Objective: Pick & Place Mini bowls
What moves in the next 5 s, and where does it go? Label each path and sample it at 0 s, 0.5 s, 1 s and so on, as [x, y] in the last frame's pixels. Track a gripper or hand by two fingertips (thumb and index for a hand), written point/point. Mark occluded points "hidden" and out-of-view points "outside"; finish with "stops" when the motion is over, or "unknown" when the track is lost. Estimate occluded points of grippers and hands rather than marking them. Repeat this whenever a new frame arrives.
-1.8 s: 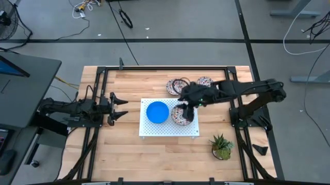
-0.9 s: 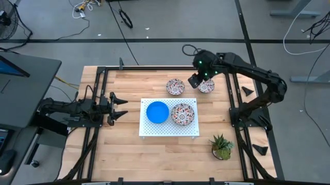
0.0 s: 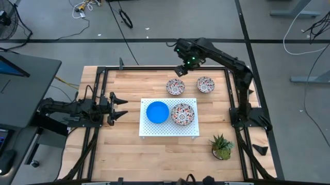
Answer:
small patterned bowl: [175, 87] [175, 87] [175, 87] [175, 87] [175, 87] [174, 87] [177, 83] [177, 76] [176, 71] [177, 71] [174, 88]
hand on the right: outside outside [190, 183]/[196, 177] [190, 183]/[195, 178] [189, 183]/[195, 179] [190, 183]/[197, 178] [195, 182]/[203, 175] [205, 183]/[214, 176] [212, 183]/[219, 179] outside outside
robot's right gripper: [184, 74]/[190, 70] [178, 76]/[183, 72] [181, 82]/[187, 79] [180, 85]/[185, 83] [180, 85]/[182, 84] [182, 84]/[182, 84] [184, 78]/[184, 78] [185, 70]/[186, 70] [183, 68]/[183, 68] [186, 67]/[186, 67] [180, 83]/[180, 83]

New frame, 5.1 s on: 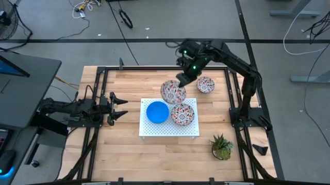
small patterned bowl: [173, 92] [192, 110] [189, 111] [185, 111] [180, 111] stops
robot's right gripper: [180, 87]/[180, 87] [197, 104]/[197, 104] [199, 106]/[199, 105] [190, 106]/[190, 106] [189, 108]/[189, 108] [187, 109]/[189, 108] [188, 107]/[192, 105] [186, 110]/[189, 108] [188, 116]/[191, 114] [177, 112]/[179, 110] [168, 113]/[170, 110]

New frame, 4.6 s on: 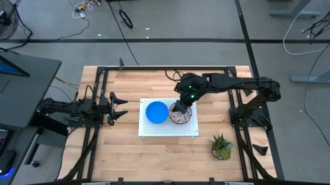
robot's right gripper: [173, 111]/[175, 109] [167, 112]/[169, 109] [168, 111]/[170, 108] [176, 100]/[178, 97] [195, 96]/[198, 94] [210, 89]/[215, 87] [212, 80]/[217, 79] [214, 73]/[219, 73] [213, 79]/[218, 79] [212, 84]/[216, 84] [211, 86]/[215, 86]

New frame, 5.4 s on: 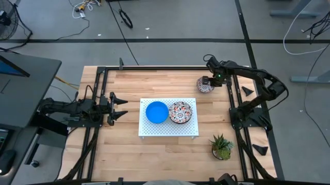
small patterned bowl: [205, 85] [206, 83] [208, 78] [209, 71] [204, 70] [198, 76] [190, 87] [184, 99] [181, 106] [180, 109] [179, 112]
robot's right gripper: [213, 87]/[213, 87] [213, 83]/[213, 83] [216, 78]/[217, 78] [218, 70]/[218, 70] [212, 66]/[213, 66] [205, 74]/[205, 74] [197, 84]/[198, 84] [188, 94]/[188, 94] [188, 100]/[188, 100] [186, 104]/[186, 104] [185, 105]/[185, 105]

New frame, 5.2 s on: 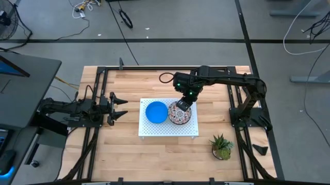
robot's right gripper: [185, 107]/[185, 106] [184, 107]/[186, 104] [184, 103]/[187, 100] [183, 107]/[184, 104] [183, 110]/[185, 107] [172, 114]/[172, 110] [168, 120]/[167, 115] [167, 120]/[165, 116] [168, 106]/[168, 102] [173, 77]/[174, 72] [201, 63]/[204, 59]

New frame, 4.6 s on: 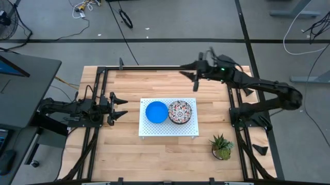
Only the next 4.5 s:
robot's right gripper: [178, 72]/[179, 67] [205, 64]/[209, 61] [215, 71]/[218, 68] [213, 79]/[216, 77] stops

